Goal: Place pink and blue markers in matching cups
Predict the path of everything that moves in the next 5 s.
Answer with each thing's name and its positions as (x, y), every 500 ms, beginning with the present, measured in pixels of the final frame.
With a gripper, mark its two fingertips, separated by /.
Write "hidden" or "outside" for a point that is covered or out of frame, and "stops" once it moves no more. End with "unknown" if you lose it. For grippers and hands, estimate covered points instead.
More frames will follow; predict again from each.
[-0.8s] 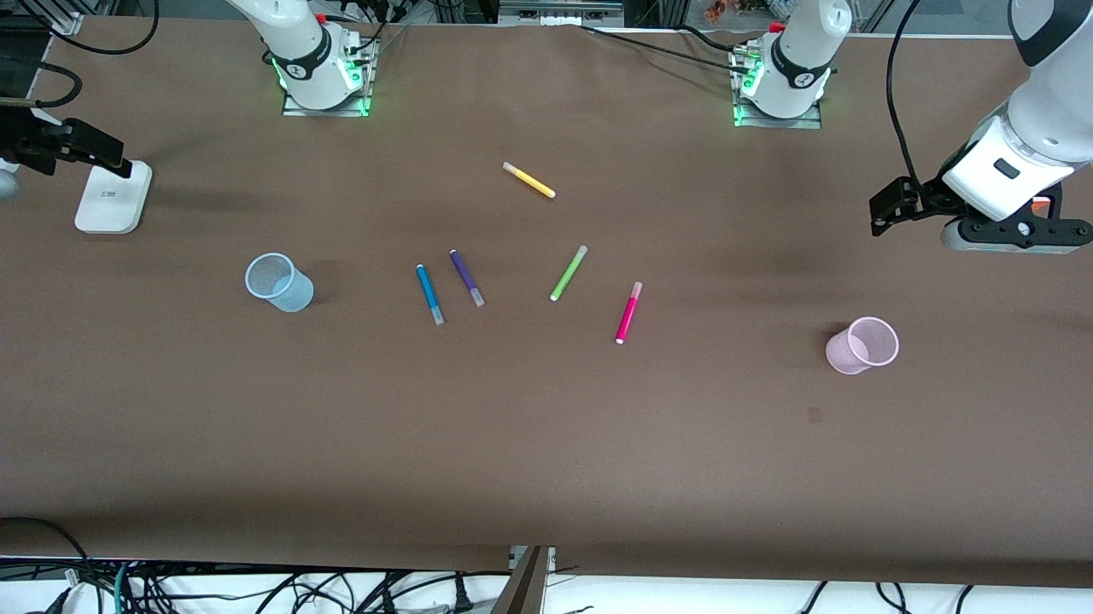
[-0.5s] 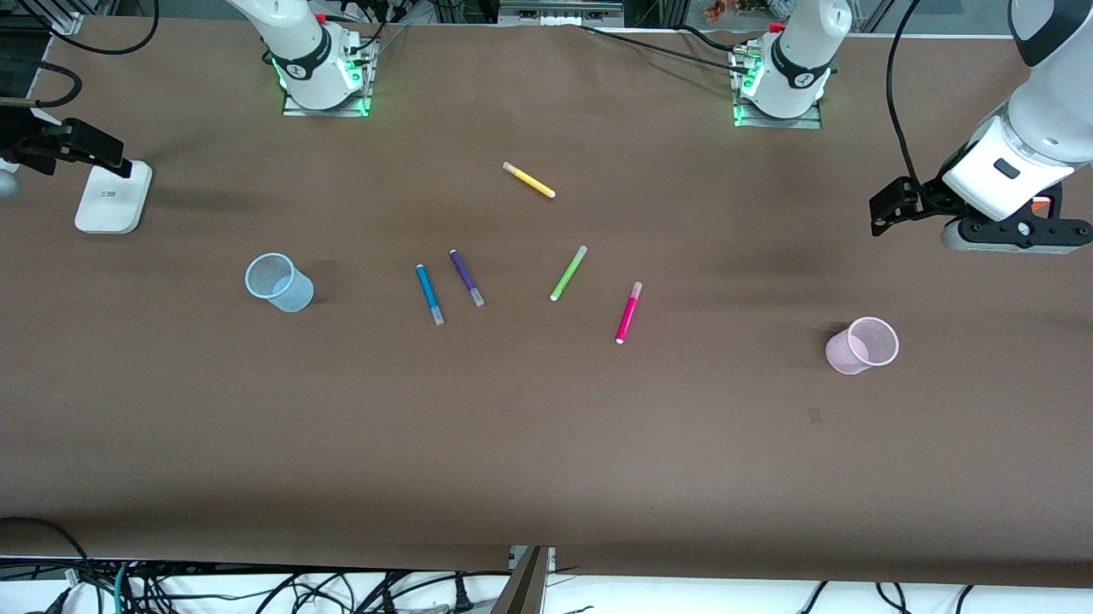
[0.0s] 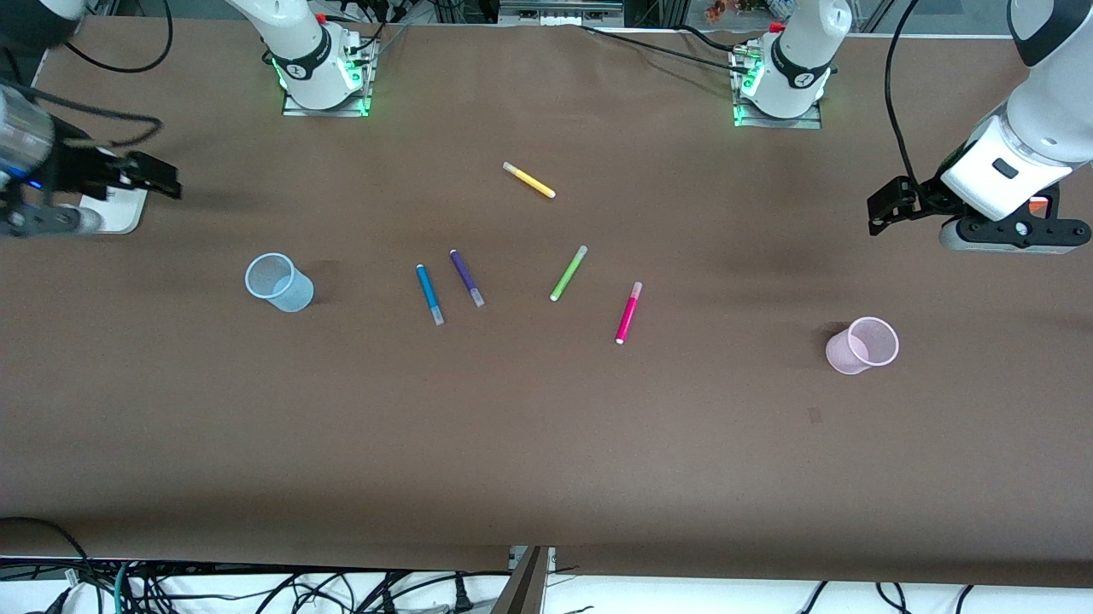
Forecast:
blue marker: (429, 293) (429, 293) (429, 293) (429, 293) (429, 293) (401, 291) (355, 286) (318, 281) (289, 274) (279, 274) (277, 285)
robot's left gripper: (873, 229)/(940, 232) (782, 233)/(839, 243) (686, 292)/(733, 307) (628, 299)/(671, 316) (613, 295)/(654, 311) (625, 299)/(643, 305) (644, 292)/(651, 295) (747, 272)/(756, 275) (879, 291)/(887, 297) (900, 301)/(907, 309) (916, 296)/(925, 303)
robot's right gripper: (106, 193)/(173, 192) (243, 268)/(299, 258) (346, 308)/(394, 293) (396, 324)/(439, 310) (415, 327)/(449, 316) (430, 325)/(437, 322) (366, 317)/(372, 312) (312, 292)/(314, 283) (307, 275)/(306, 267) (293, 275)/(291, 258) (257, 297)/(264, 247)

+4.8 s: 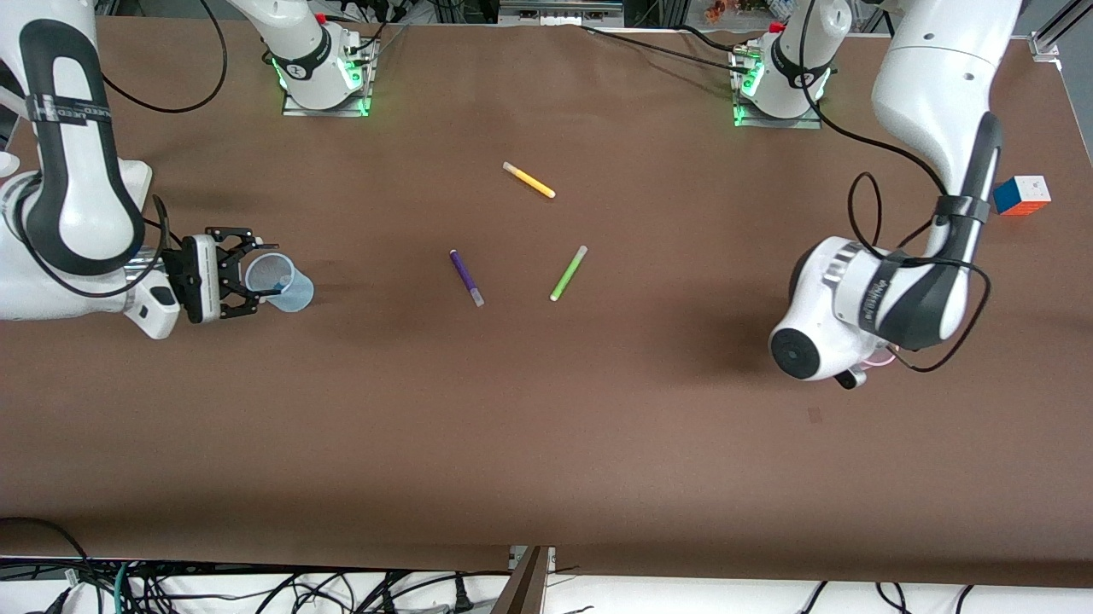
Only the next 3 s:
robot's left gripper: (911, 299)/(919, 306) (903, 302)/(911, 309) (887, 305)/(909, 324) (871, 295)/(920, 329) (878, 273)/(944, 297) (866, 257)/(936, 268) (880, 226)/(948, 232)
robot's right gripper: (277, 290)/(275, 248) (220, 297)/(248, 260) (207, 282)/(257, 269) (108, 228)/(175, 219) (73, 185)/(144, 179) (71, 176)/(142, 173) (65, 175)/(136, 173)

